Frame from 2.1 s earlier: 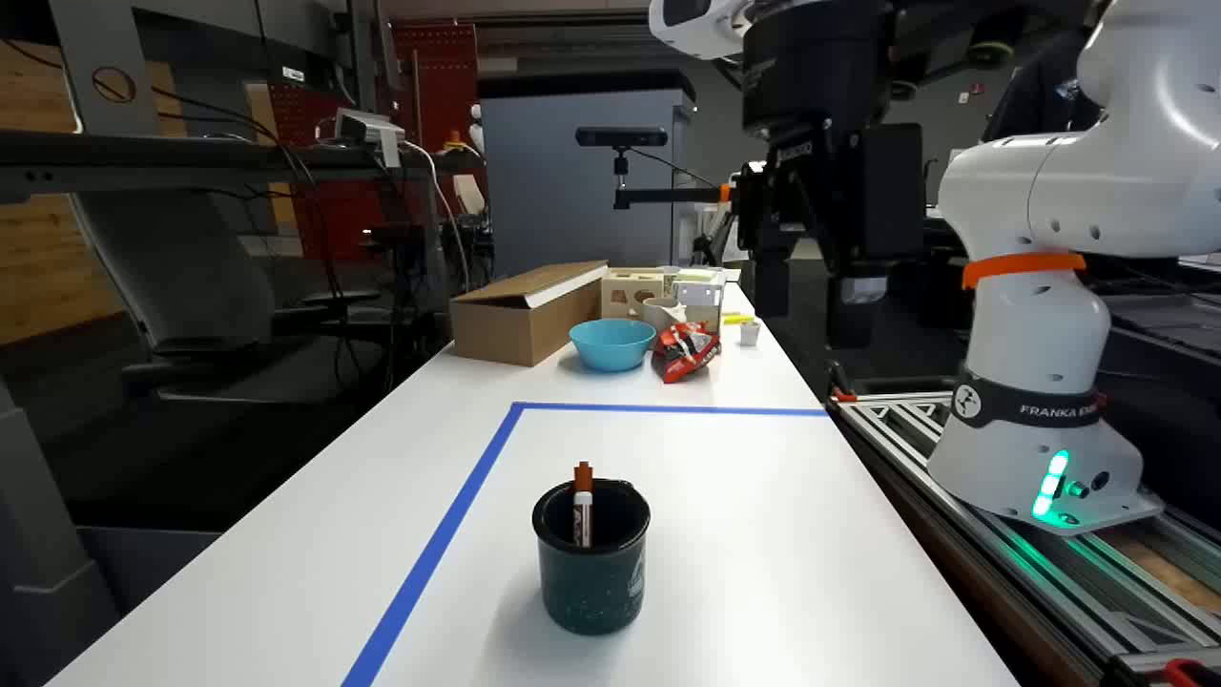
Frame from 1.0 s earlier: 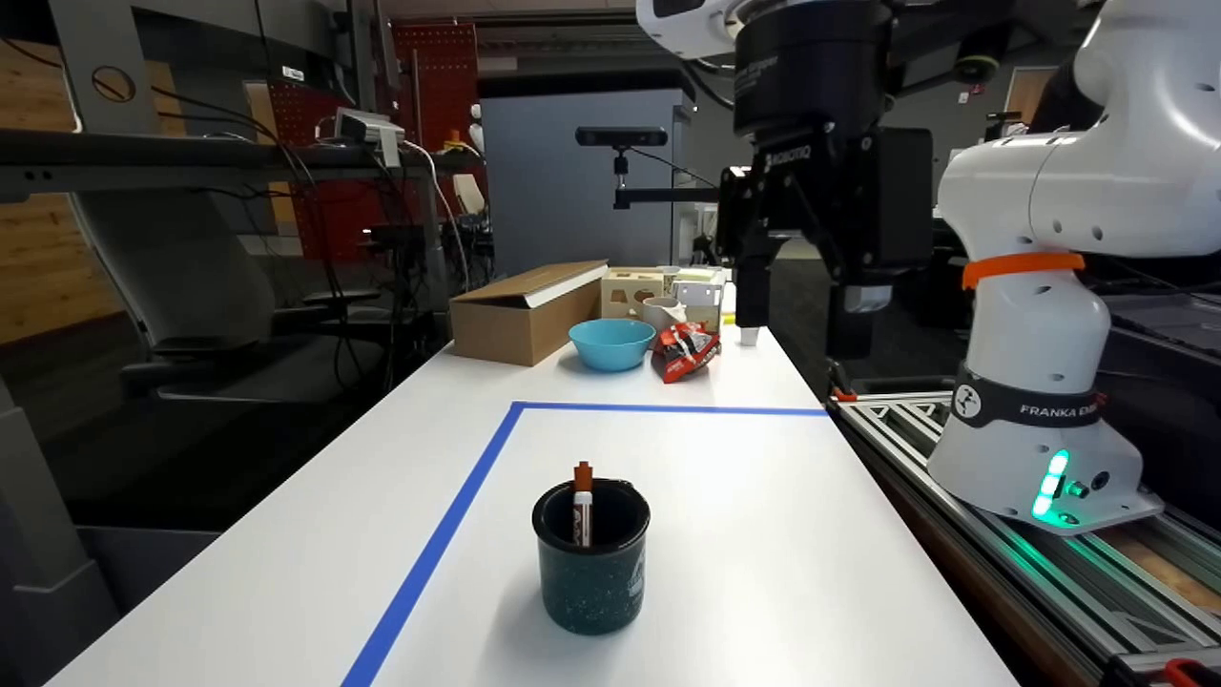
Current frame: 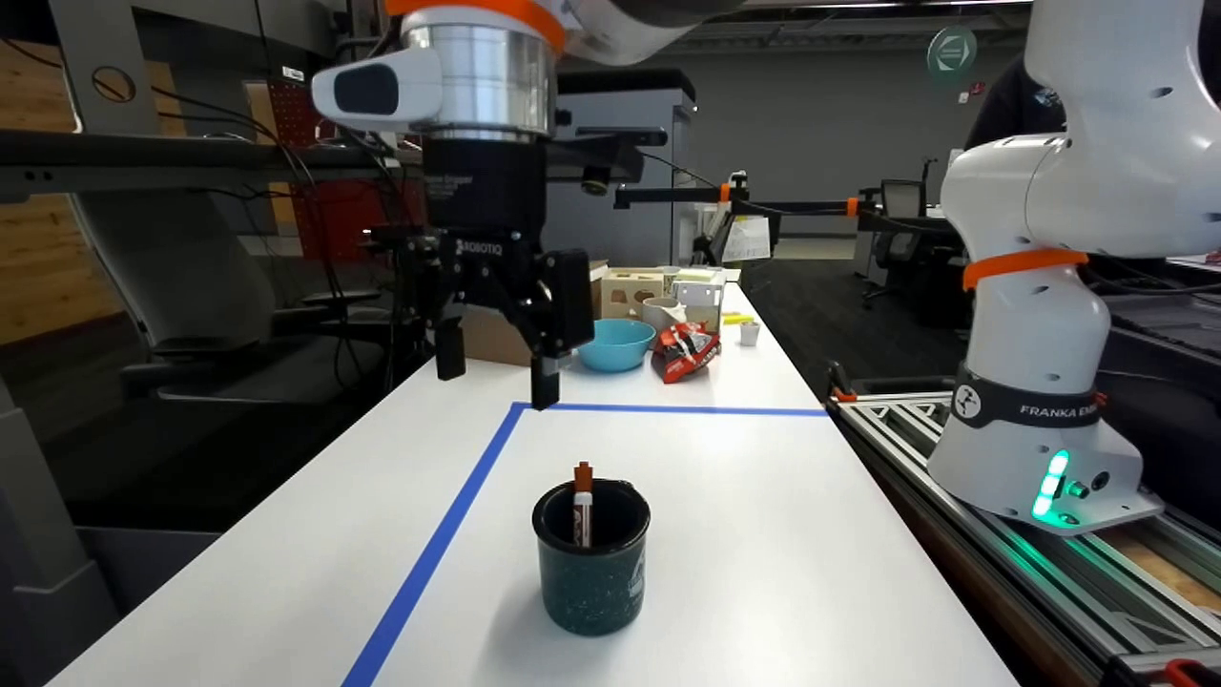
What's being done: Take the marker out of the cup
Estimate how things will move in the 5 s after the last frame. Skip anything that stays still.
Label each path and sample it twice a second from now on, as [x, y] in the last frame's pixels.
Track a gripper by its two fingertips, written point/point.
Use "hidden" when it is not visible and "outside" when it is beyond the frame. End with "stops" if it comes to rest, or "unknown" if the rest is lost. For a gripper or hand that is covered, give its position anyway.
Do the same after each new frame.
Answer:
gripper: [456, 377]/[544, 403] [432, 401]/[525, 423] [452, 404]/[546, 422] [519, 439]/[610, 453] [563, 460]/[657, 472] [561, 468]/[636, 480] [565, 491]/[609, 498] [537, 506]/[587, 514] [528, 517]/[584, 526] [516, 515]/[579, 525] [492, 490]/[553, 504]

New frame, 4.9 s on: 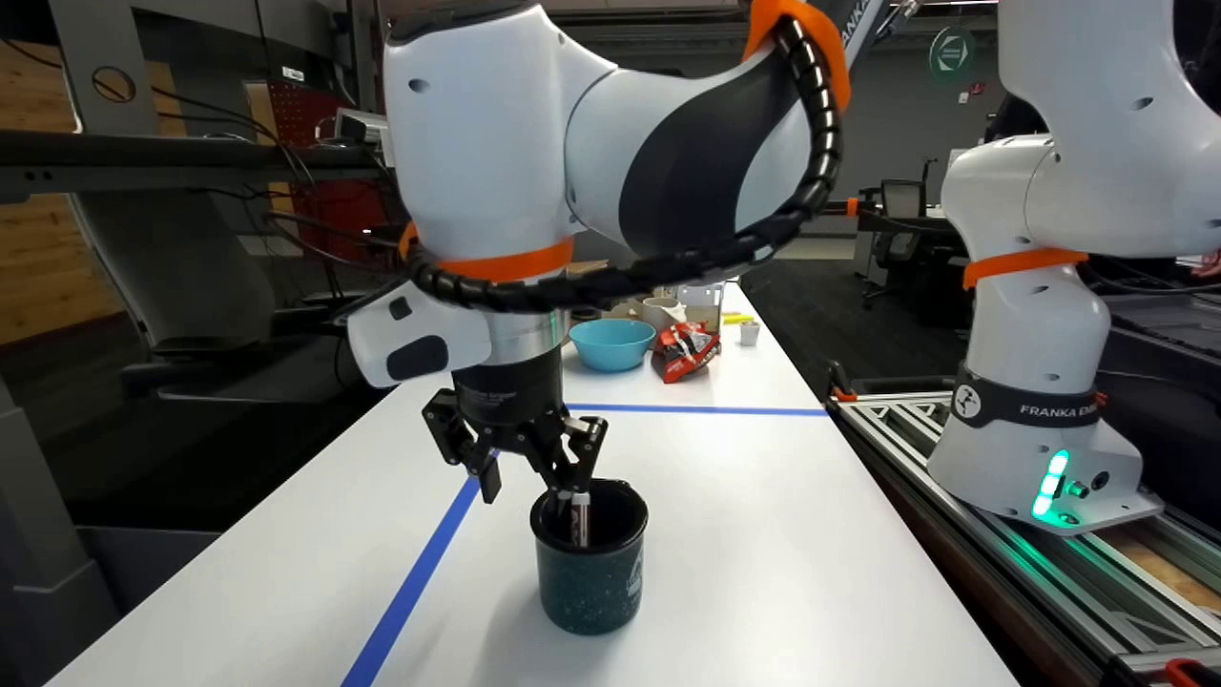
gripper: [493, 494]/[554, 507] [506, 463]/[571, 479] [551, 453]/[614, 468] [566, 460]/[623, 473] [567, 475]/[622, 487] [548, 497]/[603, 509] [534, 505]/[581, 516] [531, 507]/[583, 518] [533, 502]/[585, 516] [558, 487]/[608, 501] [590, 486]/[615, 493]

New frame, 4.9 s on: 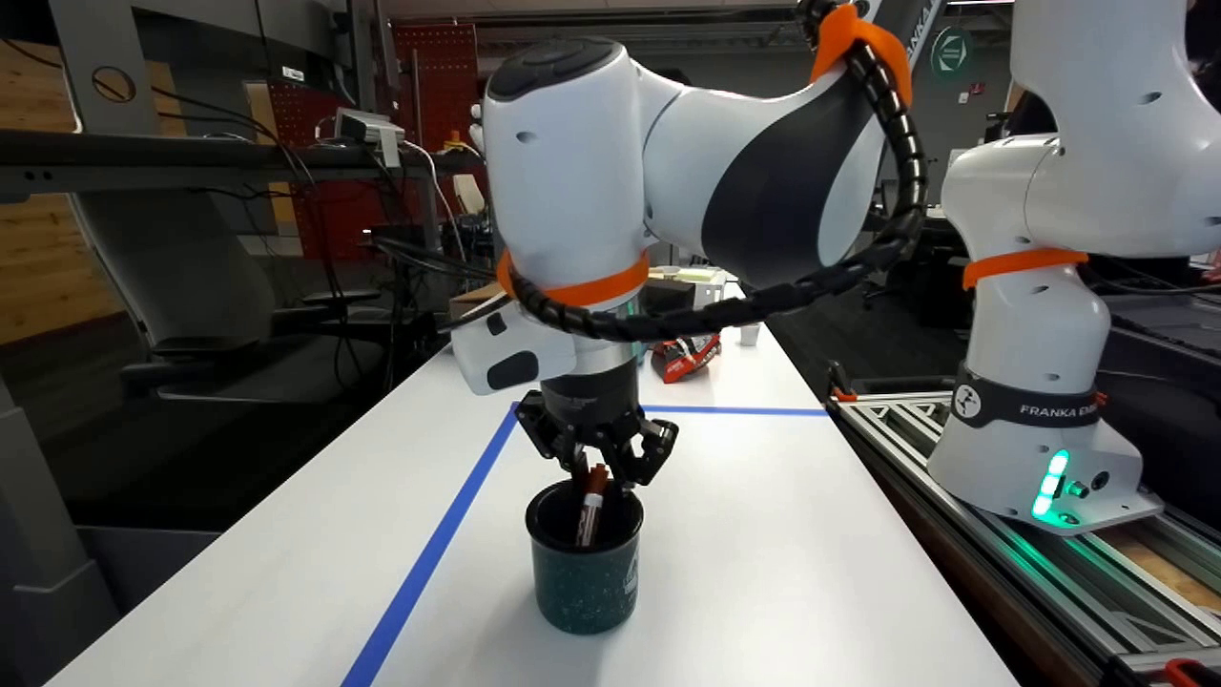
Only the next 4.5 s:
marker with brown cap: [586, 532] [586, 526] [579, 458] [528, 367] [536, 418] [546, 496] [549, 515] stops
gripper: [580, 484]/[620, 495] [592, 483]/[610, 488] [589, 413]/[607, 420] [548, 306]/[560, 314] [567, 384]/[576, 393] [567, 475]/[575, 484] [579, 490]/[591, 503] [555, 432]/[593, 466] [552, 326]/[587, 367] [555, 320]/[588, 362]

